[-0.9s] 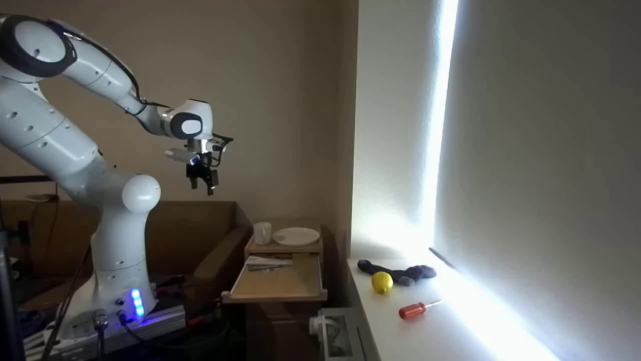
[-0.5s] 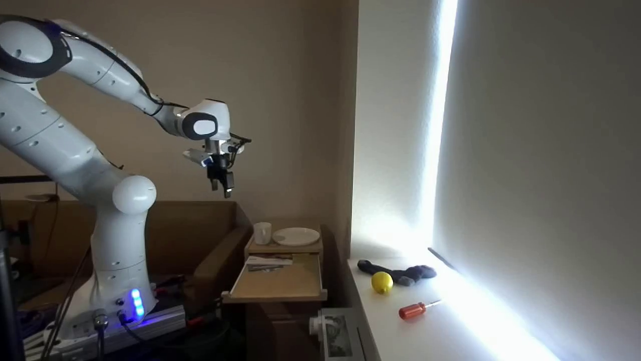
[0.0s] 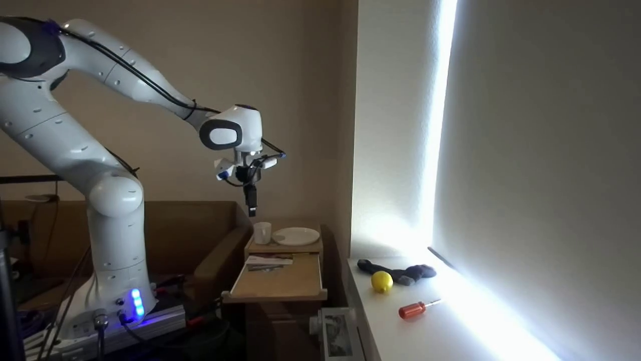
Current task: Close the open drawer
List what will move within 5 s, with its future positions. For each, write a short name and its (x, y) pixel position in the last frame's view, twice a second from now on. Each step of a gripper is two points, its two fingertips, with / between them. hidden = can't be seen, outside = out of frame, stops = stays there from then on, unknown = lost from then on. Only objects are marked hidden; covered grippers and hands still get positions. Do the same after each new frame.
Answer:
black two-finger gripper: (249, 208)/(252, 217) (256, 217)/(257, 226) (262, 242)/(259, 253) (267, 268)/(260, 281) (266, 287)/(257, 301) (269, 299)/(260, 313) (272, 301)/(262, 314) (274, 300)/(263, 312) (276, 299)/(264, 310) (270, 294)/(262, 303) (267, 295)/(260, 304)

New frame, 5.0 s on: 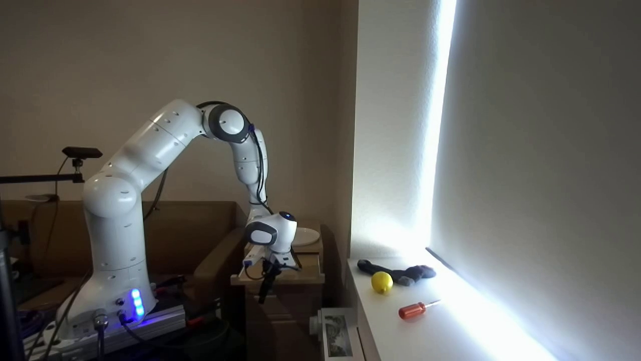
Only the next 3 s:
black two-finger gripper: (267, 295)/(260, 304) (268, 282)/(266, 290) (271, 279)/(270, 286) (274, 277)/(273, 284) (271, 277)/(270, 284) (270, 269)/(269, 275) (270, 261)/(268, 265)

